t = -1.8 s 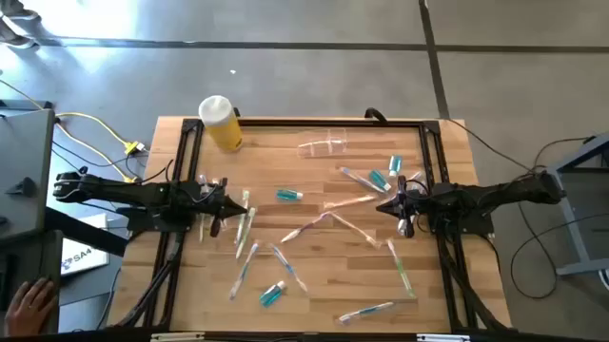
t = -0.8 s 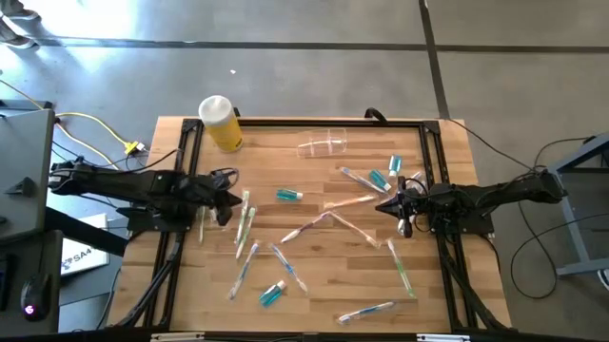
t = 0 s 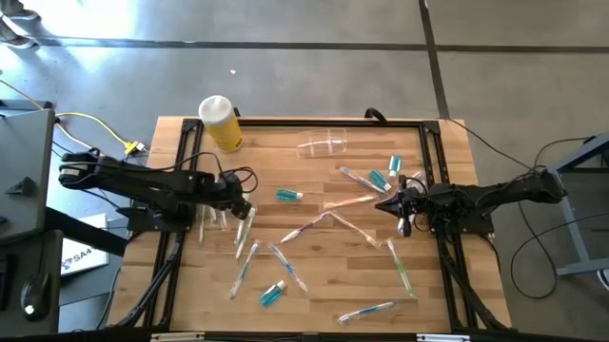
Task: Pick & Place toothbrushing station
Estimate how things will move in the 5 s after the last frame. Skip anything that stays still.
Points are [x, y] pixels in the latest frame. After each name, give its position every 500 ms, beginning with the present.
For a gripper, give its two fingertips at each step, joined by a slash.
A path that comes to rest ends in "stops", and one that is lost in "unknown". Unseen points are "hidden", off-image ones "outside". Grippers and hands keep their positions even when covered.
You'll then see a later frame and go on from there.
wrapped white toothbrush: [242, 217] [242, 217] [242, 217] [241, 214] [260, 211] [291, 214] [316, 220] [319, 220] [322, 220] [324, 222] [328, 226]
robot's left gripper: [236, 200]/[245, 205] [239, 202]/[250, 207] [235, 201]/[246, 207] [242, 203]/[242, 203] [267, 192]/[267, 192] [311, 209]/[311, 209] [328, 221]/[328, 221] [330, 226]/[330, 226] [330, 224]/[330, 224] [330, 225]/[330, 225] [330, 221]/[329, 233]
robot's right gripper: [375, 207]/[375, 207] [375, 207]/[375, 207] [375, 207]/[375, 207] [375, 207]/[375, 207] [376, 211]/[376, 211] [377, 214]/[376, 211] [362, 222]/[359, 206] [333, 232]/[329, 216] [327, 235]/[325, 223] [326, 231]/[326, 228] [327, 235]/[327, 232]

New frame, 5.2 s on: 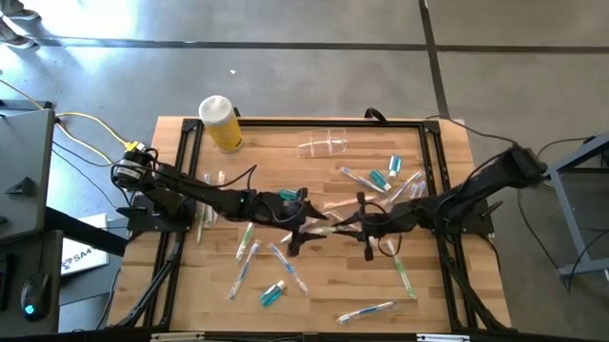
wrapped white toothbrush: [330, 229] [348, 183] [365, 138] [346, 139] [338, 142] stops
robot's left gripper: [329, 221]/[327, 238] [304, 202]/[305, 219] [278, 183]/[282, 198] [274, 178]/[278, 192] [278, 187]/[280, 200] [278, 189]/[280, 202] [281, 201]/[278, 216] [282, 195]/[279, 211] [286, 183]/[284, 198] [289, 184]/[286, 198] [289, 189]/[286, 202]
robot's right gripper: [333, 230]/[333, 227] [362, 175]/[363, 173] [353, 130]/[354, 128] [343, 122]/[344, 121] [337, 130]/[340, 127] [334, 127]/[344, 117] [350, 129]/[354, 113] [393, 229]/[376, 215] [347, 217]/[346, 202] [334, 218]/[337, 205] [329, 217]/[333, 204]

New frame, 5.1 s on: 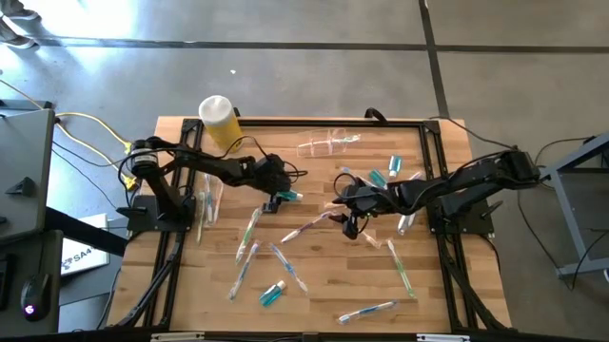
small teal mouthwash bottle: [289, 195] [290, 195] [291, 196] [297, 200] [304, 203] [306, 203] [307, 204] [307, 204] [323, 197] [333, 169] [328, 142]
robot's left gripper: [289, 189]/[287, 202] [288, 192]/[288, 199] [288, 193]/[287, 198] [299, 197]/[299, 201] [303, 199]/[303, 203] [307, 198]/[307, 203] [308, 199]/[308, 203] [308, 197]/[309, 204] [297, 186]/[297, 200] [284, 177]/[285, 193] [290, 181]/[291, 197]
robot's right gripper: [329, 217]/[333, 204] [329, 218]/[333, 204] [322, 212]/[329, 200] [312, 208]/[318, 195] [307, 216]/[312, 199] [306, 213]/[310, 198] [306, 210]/[308, 203] [307, 210]/[308, 205] [323, 205]/[325, 201] [336, 167]/[339, 163] [327, 141]/[330, 137]

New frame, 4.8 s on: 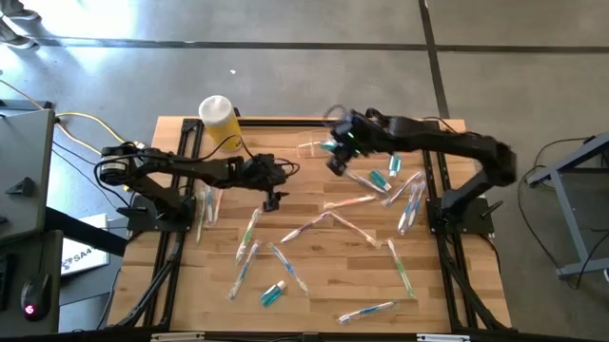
small teal mouthwash bottle: [332, 146] [322, 136] [322, 138] [323, 140] stops
robot's left gripper: [288, 178]/[289, 193] [290, 182]/[291, 197] [288, 183]/[289, 198] [288, 184]/[289, 200] [288, 186]/[289, 201] [288, 186]/[289, 201] [288, 187]/[288, 202] [287, 187]/[288, 202] [288, 192]/[287, 207] [287, 201]/[285, 215] [287, 203]/[284, 218]
robot's right gripper: [331, 149]/[334, 145] [325, 137]/[329, 134] [331, 139]/[334, 136] [334, 144]/[337, 141] [335, 144]/[338, 141] [335, 148]/[338, 145] [330, 148]/[337, 141] [326, 147]/[333, 140] [328, 155]/[334, 147] [359, 191]/[362, 180] [360, 194]/[364, 184]

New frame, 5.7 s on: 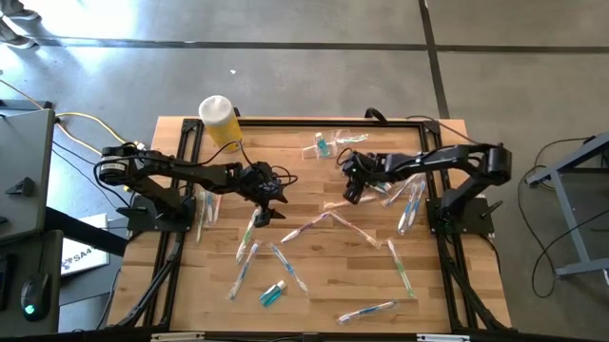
wrapped blue toothbrush: [364, 181] [361, 183] [358, 185] [356, 190] stops
robot's right gripper: [348, 185]/[353, 177] [348, 187]/[352, 181] [350, 187]/[350, 187] [348, 194]/[348, 194] [347, 198]/[347, 198] [348, 197]/[348, 196] [347, 196]/[347, 196] [346, 197]/[347, 195] [346, 202]/[349, 193] [348, 195]/[348, 194] [350, 191]/[350, 191]

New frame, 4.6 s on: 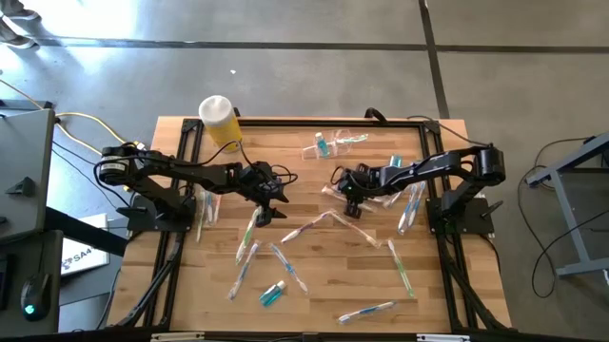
wrapped blue toothbrush: [357, 194] [354, 193] [333, 206] [324, 214] [321, 213] [320, 210] [319, 210] [319, 209] [316, 208] [304, 197] [288, 161]
robot's left gripper: [288, 202]/[286, 217] [288, 201]/[287, 216] [301, 205]/[297, 221] [313, 206]/[308, 225] [314, 201]/[309, 221] [314, 199]/[309, 219] [315, 201]/[311, 220] [318, 215]/[318, 216] [318, 215]/[318, 215] [311, 202]/[311, 203] [302, 155]/[302, 156]
robot's right gripper: [348, 194]/[348, 193] [349, 189]/[349, 189] [323, 208]/[323, 207] [310, 218]/[310, 218] [307, 212]/[307, 212] [307, 210]/[307, 210] [307, 210]/[307, 210] [308, 211]/[308, 211] [310, 216]/[311, 207] [329, 227]/[339, 204] [336, 231]/[348, 209]

